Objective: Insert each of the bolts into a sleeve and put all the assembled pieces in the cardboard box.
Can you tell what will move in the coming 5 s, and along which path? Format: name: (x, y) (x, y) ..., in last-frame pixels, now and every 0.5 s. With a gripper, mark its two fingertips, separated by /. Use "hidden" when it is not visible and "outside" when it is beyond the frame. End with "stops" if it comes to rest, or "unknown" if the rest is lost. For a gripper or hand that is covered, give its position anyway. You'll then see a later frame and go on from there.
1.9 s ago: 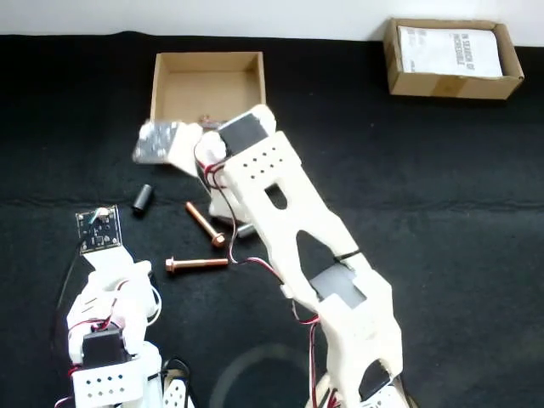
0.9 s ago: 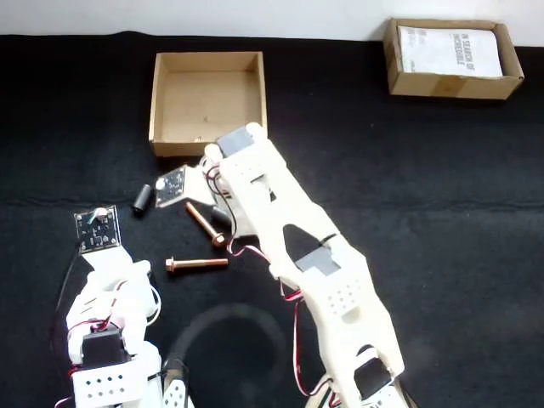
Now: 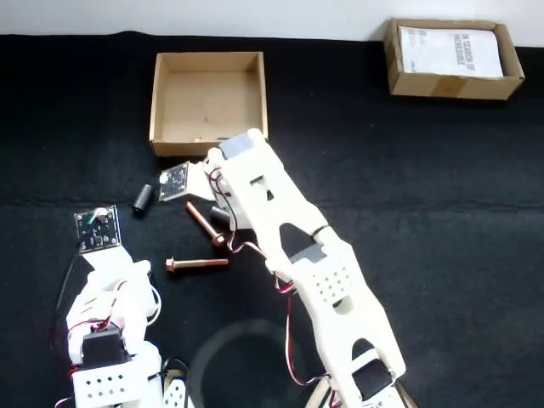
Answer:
copper flange bolt: (196, 264) (196, 264) (196, 264) (196, 264) (196, 264) (196, 264) (198, 243) (199, 222) (200, 205) stops
copper flange bolt: (206, 224) (206, 224) (206, 224) (206, 224) (206, 224) (206, 224) (210, 220) (214, 216) (218, 212) stops
left gripper: (138, 274)/(146, 272) (134, 249)/(142, 247) (130, 223)/(138, 223) (133, 205)/(139, 208) (157, 244)/(175, 246) (162, 268)/(177, 269) (167, 241)/(185, 238) (172, 215)/(193, 207) (177, 194)/(200, 183) (178, 198)/(202, 187) (178, 201)/(203, 190)
right gripper: (254, 234)/(248, 221) (265, 215)/(264, 203) (275, 196)/(280, 184) (298, 197)/(307, 185) (315, 239)/(325, 227) stops

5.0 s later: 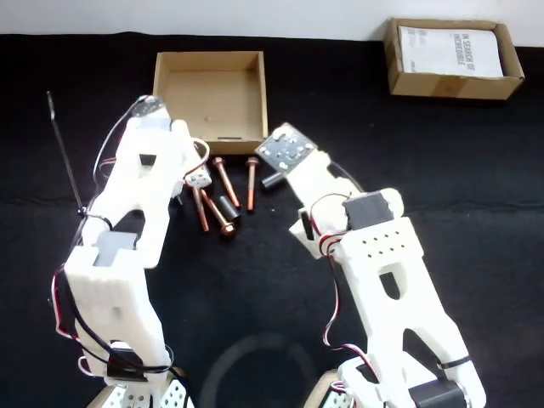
black metal sleeve: hidden hidden hidden hidden (306, 180) (312, 185) (307, 218) (285, 221) (279, 217) stops
copper flange bolt: (200, 205) (198, 205) (196, 204) (183, 198) (169, 184) (154, 182) (166, 205) (212, 184) (246, 162) (265, 152) (274, 153)
left gripper: (178, 201)/(203, 190) (180, 203)/(203, 190) (176, 199)/(194, 186) (173, 189)/(185, 184) (163, 168)/(175, 168) (149, 164)/(161, 164) (160, 191)/(174, 192) (204, 174)/(222, 178) (237, 150)/(257, 156) (256, 140)/(277, 147) (264, 142)/(285, 147)
right gripper: (314, 235)/(324, 224) (316, 224)/(326, 212) (316, 223)/(325, 211) (312, 214)/(322, 202) (299, 186)/(313, 175) (302, 191)/(321, 180) (295, 223)/(315, 212) (274, 225)/(294, 215) (267, 220)/(289, 211) stops

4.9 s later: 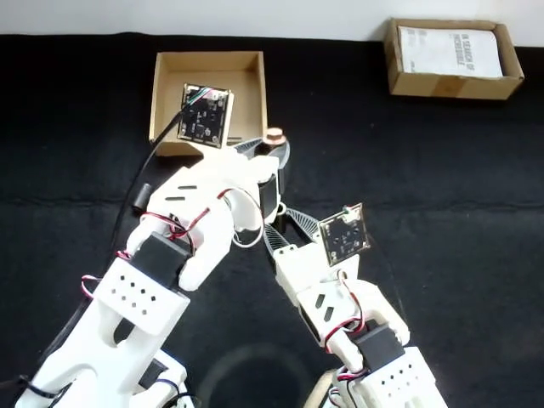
black metal sleeve: (278, 217) (280, 218) (282, 218) (290, 219) (295, 218) (293, 172) (274, 119) (243, 61) hidden hidden hidden
copper flange bolt: (273, 150) (277, 161) (280, 171) (287, 200) (295, 214) (293, 169) (274, 117) (243, 60) hidden hidden hidden
left gripper: (264, 140)/(285, 145) (267, 150)/(289, 155) (271, 159)/(292, 165) (274, 195)/(306, 213) (278, 224)/(324, 252) (189, 196)/(224, 205) (113, 193)/(136, 195) (44, 205)/(55, 210) (22, 236)/(32, 237) (28, 239)/(39, 240) (31, 243)/(41, 243)
right gripper: (266, 219)/(287, 210) (269, 220)/(289, 210) (271, 221)/(292, 211) (278, 220)/(300, 213) (281, 214)/(305, 209) (278, 169)/(303, 165) (260, 119)/(283, 114) (232, 66)/(252, 59) (238, 96)/(253, 88) (240, 103)/(260, 92) (240, 89)/(266, 85)

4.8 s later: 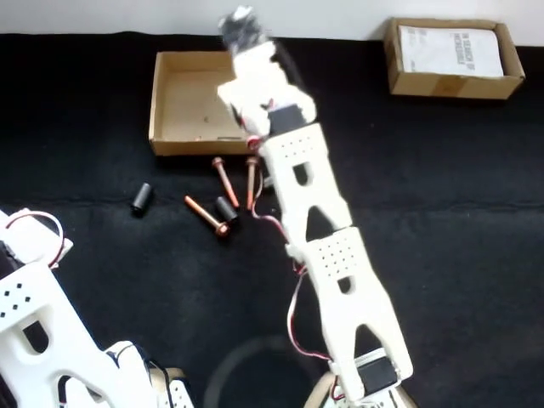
black metal sleeve: (274, 179) (274, 179) (274, 179) hidden hidden hidden hidden hidden hidden hidden (299, 150)
left gripper: (31, 241)/(41, 242) (32, 244)/(43, 245) (34, 245)/(44, 246) (36, 247)/(46, 248) (41, 254)/(51, 255) (42, 257)/(53, 258) (48, 262)/(58, 263) (51, 266)/(61, 266) (57, 266)/(68, 265) (89, 265)/(105, 261) (121, 264)/(141, 257)
right gripper: (241, 89)/(265, 81) (238, 102)/(266, 101) (238, 147)/(265, 149) (245, 188)/(270, 190) (253, 189)/(278, 192) (260, 192)/(285, 196) (261, 187)/(285, 191) (263, 180)/(283, 185) (268, 175)/(284, 179) (278, 163)/(295, 167) (289, 151)/(306, 154)

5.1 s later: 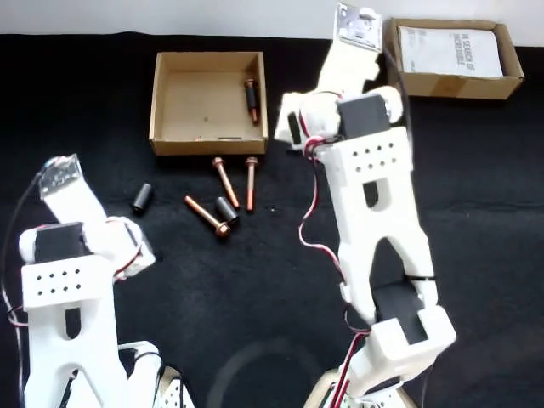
black metal sleeve: (299, 150) (319, 160) hidden (380, 243) (379, 240) (371, 227) (363, 214) (339, 204) (311, 193) (296, 187) (295, 188)
copper flange bolt: (251, 184) (251, 184) (251, 184) (251, 184) (250, 179) (246, 153) (242, 128) (236, 116) (242, 146) (264, 138) (290, 124)
left gripper: (128, 263)/(148, 256) (175, 232)/(197, 225) (212, 201)/(236, 198) (235, 183)/(259, 182) (242, 175)/(265, 175) (239, 151)/(257, 152) (236, 128)/(250, 129) (230, 116)/(242, 119) (236, 145)/(249, 149) (258, 138)/(272, 142) (283, 125)/(299, 131)
right gripper: (291, 149)/(309, 151) (328, 176)/(345, 180) (364, 215)/(382, 220) (369, 236)/(390, 238) (366, 233)/(389, 233) (358, 219)/(381, 218) (349, 205)/(373, 204) (326, 198)/(349, 195) (298, 188)/(321, 182) (283, 183)/(306, 175) (283, 183)/(305, 176)

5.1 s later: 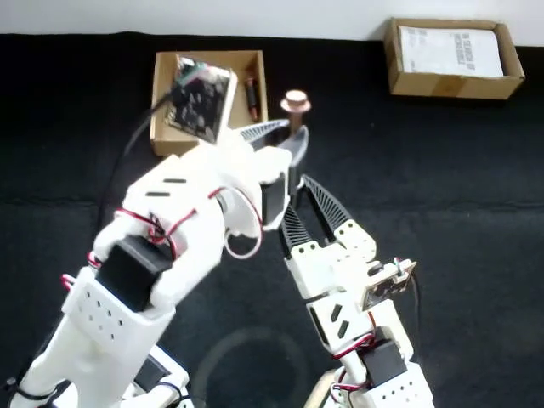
black metal sleeve: (295, 188) (299, 191) (299, 195) (299, 193) (301, 192) (299, 192) (300, 186) (293, 122) (243, 73) (185, 62) hidden
copper flange bolt: (295, 121) (304, 133) (304, 138) (302, 145) (304, 168) (301, 189) (300, 185) (293, 120) (243, 71) (184, 59) hidden
left gripper: (288, 122)/(304, 128) (298, 133)/(313, 140) (298, 137)/(312, 145) (295, 144)/(309, 151) (293, 163)/(311, 177) (286, 191)/(321, 218) (230, 172)/(254, 187) (158, 175)/(166, 178) (97, 211)/(107, 212) (50, 243)/(61, 242) (48, 261)/(58, 258)
right gripper: (283, 184)/(304, 176) (286, 187)/(310, 180) (286, 190)/(309, 184) (286, 189)/(309, 181) (287, 187)/(310, 180) (285, 185)/(309, 178) (286, 179)/(311, 171) (277, 115)/(304, 106) (229, 70)/(253, 60) (177, 74)/(193, 61) (185, 107)/(188, 92)

